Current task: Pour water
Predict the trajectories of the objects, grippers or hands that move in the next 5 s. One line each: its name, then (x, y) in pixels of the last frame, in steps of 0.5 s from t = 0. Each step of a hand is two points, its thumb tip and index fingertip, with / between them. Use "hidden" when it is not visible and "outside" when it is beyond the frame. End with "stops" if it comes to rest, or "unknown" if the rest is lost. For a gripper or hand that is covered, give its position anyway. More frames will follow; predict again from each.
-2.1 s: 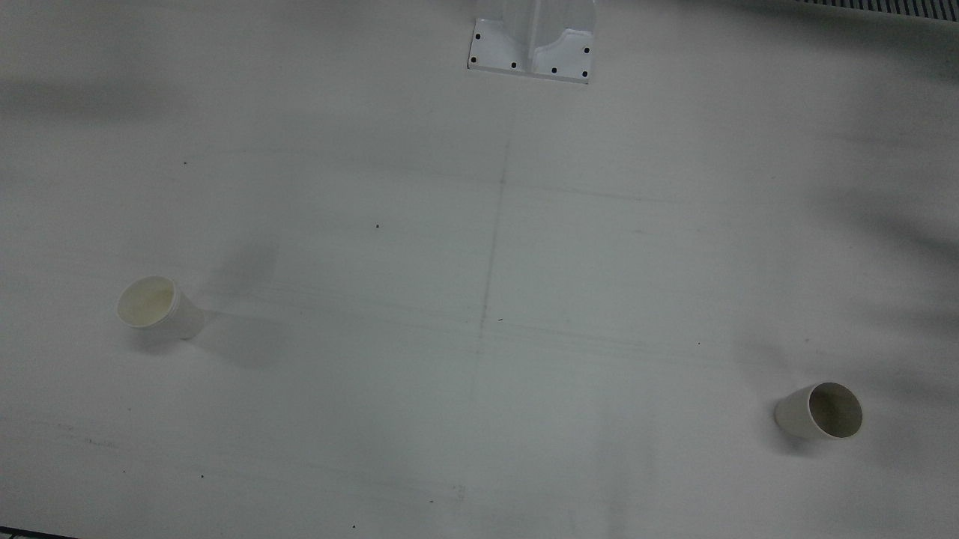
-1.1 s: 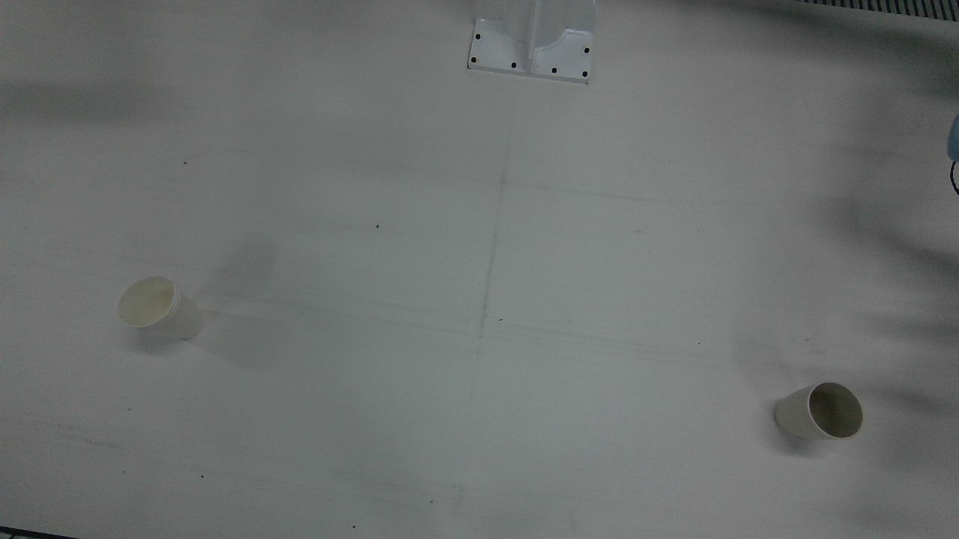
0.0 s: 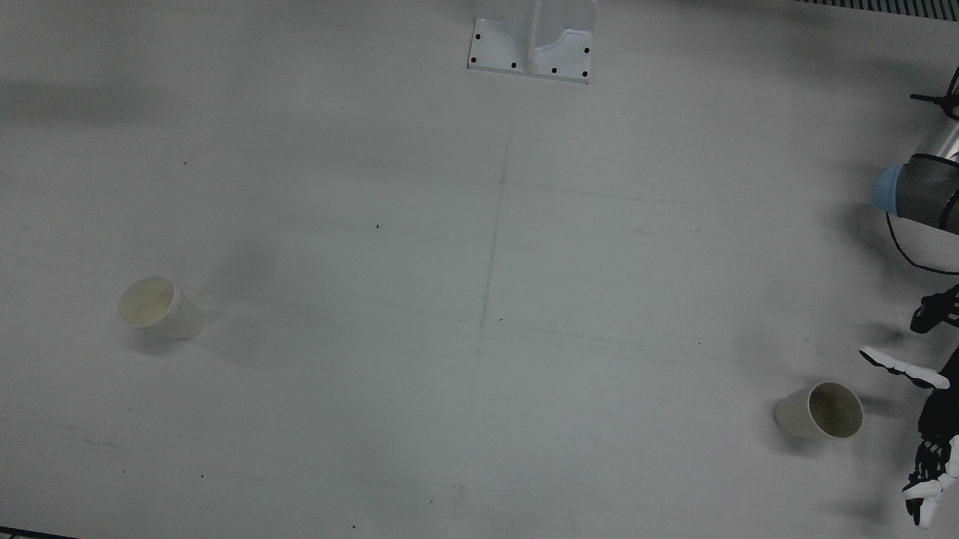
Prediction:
grey-beige cup: (818, 412) (818, 412) (818, 412) (815, 411) (814, 410) (814, 410) (811, 406) (807, 401) (803, 395) (828, 386) (853, 376)
right robot hand: (860, 350)/(904, 494) (825, 353)/(860, 487) (794, 356)/(822, 480) (786, 361)/(812, 477) (784, 364)/(807, 474) (787, 364)/(805, 470) (783, 365)/(800, 460) (776, 367)/(793, 449) (769, 368)/(787, 437) (789, 355)/(812, 431) (810, 341)/(837, 426)

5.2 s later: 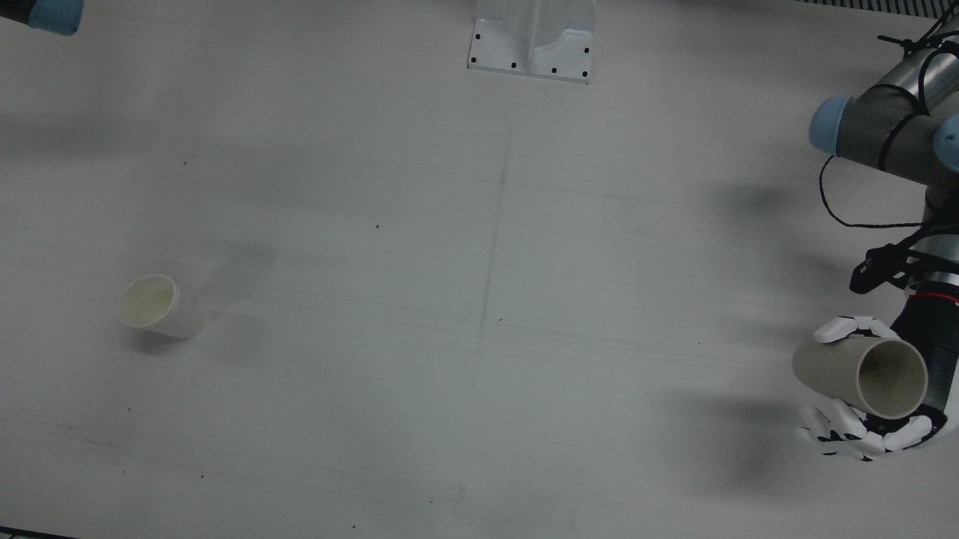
white paper cup: (159, 307) (159, 307) (159, 307) (159, 307) (159, 307) (159, 307) (160, 307) (161, 307) (163, 306) (141, 296) (112, 283)
grey-beige cup: (862, 373) (889, 352) (903, 345) (911, 345) (918, 346) (921, 348) (922, 352) (924, 354) (930, 351) (938, 344) (946, 335)
left robot hand: outside outside outside outside (175, 265)/(102, 364) (181, 269)/(115, 367) (190, 275)/(135, 373) (199, 280)/(155, 375) (206, 276)/(172, 358) (180, 249)/(154, 347) (141, 213)/(123, 339)
right robot hand: (817, 337)/(845, 424) (837, 313)/(867, 399) (849, 306)/(880, 389) (855, 310)/(888, 389) (861, 314)/(896, 389) (865, 319)/(901, 391) (867, 324)/(903, 393) (870, 327)/(906, 395) (878, 323)/(912, 389) (886, 316)/(920, 381) (894, 308)/(928, 372)

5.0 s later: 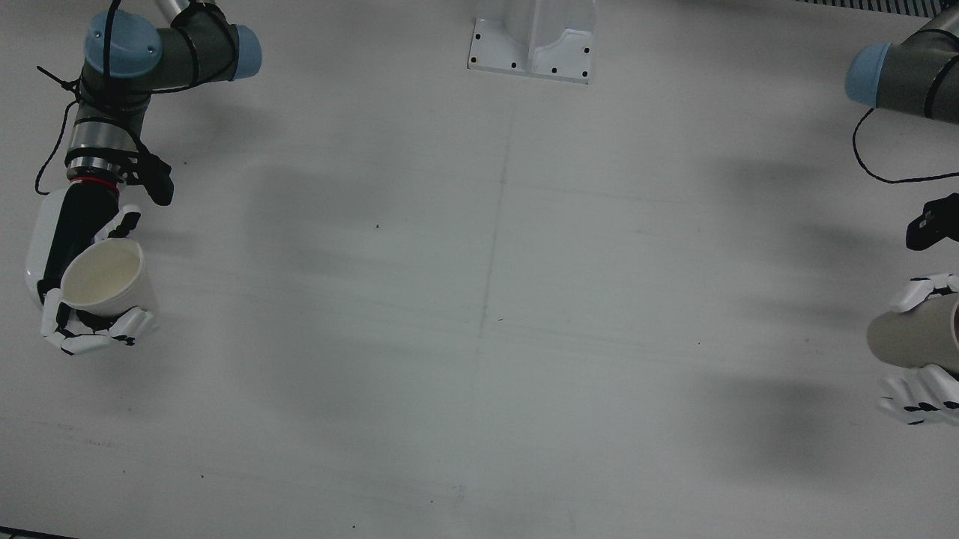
white paper cup: (109, 281) (29, 269) (86, 257) (144, 246) (239, 225) (300, 183) (271, 123) (254, 97) (259, 134) (264, 170) (346, 215)
grey-beige cup: (947, 334) (872, 306) (707, 260) (543, 215) (455, 189) (433, 178) (419, 168) (410, 161) (407, 158) (404, 155) (448, 182)
left robot hand: (138, 210)/(120, 338) (68, 165)/(46, 316) (140, 150)/(99, 318) (213, 135)/(152, 320) (307, 120)/(246, 296) (368, 93)/(307, 242) (360, 50)/(272, 172) (353, 32)/(254, 127) (348, 59)/(266, 128) (343, 87)/(278, 129) (287, 60)/(188, 100)
right robot hand: (895, 307)/(929, 371) (825, 275)/(843, 345) (669, 228)/(676, 297) (513, 181)/(508, 250) (440, 151)/(418, 223) (429, 136)/(395, 213) (417, 123)/(380, 202) (408, 114)/(369, 193) (406, 110)/(366, 190) (403, 107)/(363, 186) (433, 137)/(406, 218)

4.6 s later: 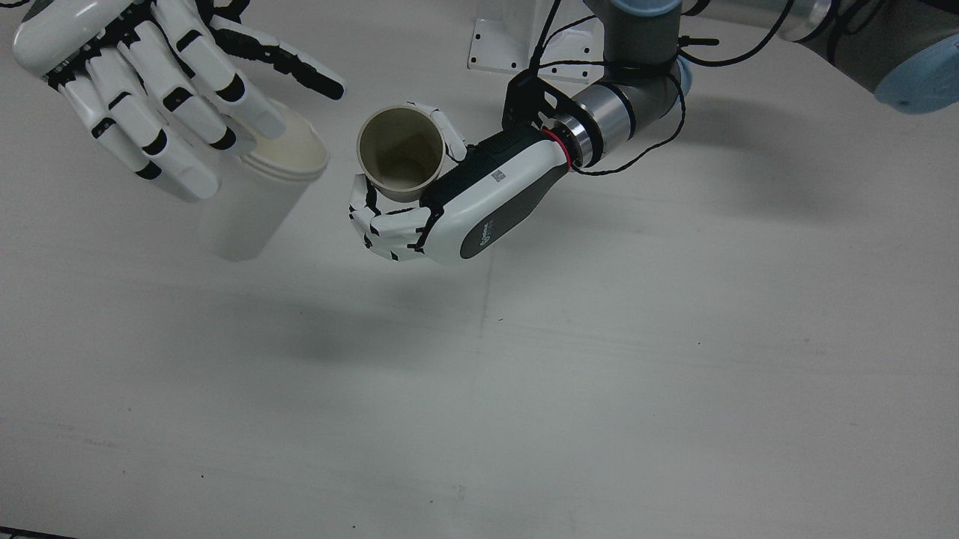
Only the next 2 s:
white paper cup: (265, 177) (363, 223) (451, 265) (485, 282) (515, 298)
grey-beige cup: (403, 154) (458, 188) (537, 228) (739, 304) (920, 373)
left robot hand: (342, 91)/(280, 129) (275, 53)/(168, 94) (220, 21)/(75, 64) outside outside
right robot hand: (403, 106)/(363, 186) (439, 144)/(415, 225) (501, 189)/(494, 270) (695, 272)/(707, 343) (869, 347)/(899, 409)

